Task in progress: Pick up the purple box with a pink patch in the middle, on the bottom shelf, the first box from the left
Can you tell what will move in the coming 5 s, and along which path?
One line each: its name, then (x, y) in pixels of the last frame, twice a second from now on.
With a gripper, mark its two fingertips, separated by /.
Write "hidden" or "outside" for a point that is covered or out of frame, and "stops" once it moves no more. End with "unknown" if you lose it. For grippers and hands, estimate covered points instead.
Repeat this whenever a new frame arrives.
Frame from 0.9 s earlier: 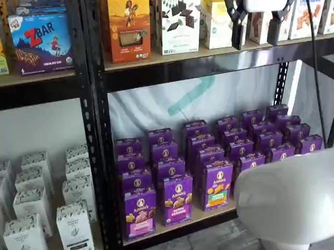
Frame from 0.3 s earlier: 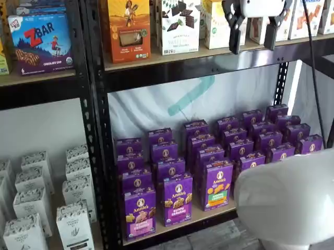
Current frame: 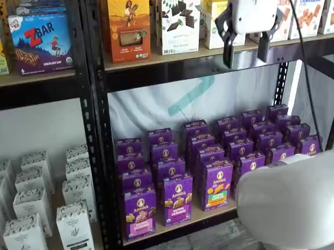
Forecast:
robot gripper: (229, 67)/(264, 62) (215, 95)/(248, 90) (203, 122)/(234, 118) (193, 144)/(221, 140) (185, 157)/(213, 153) (181, 165)/(209, 160) (177, 172)/(204, 168) (174, 179)/(200, 174) (172, 183)/(197, 179) (164, 188)/(189, 183) (155, 191)/(180, 185)

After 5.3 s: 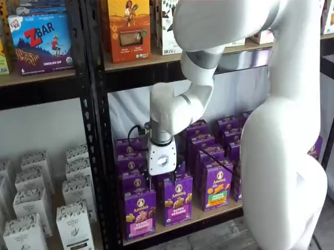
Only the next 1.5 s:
robot gripper: (149, 191)/(174, 185) (146, 192)/(169, 186) (142, 192)/(164, 186) (137, 190)/(159, 185)

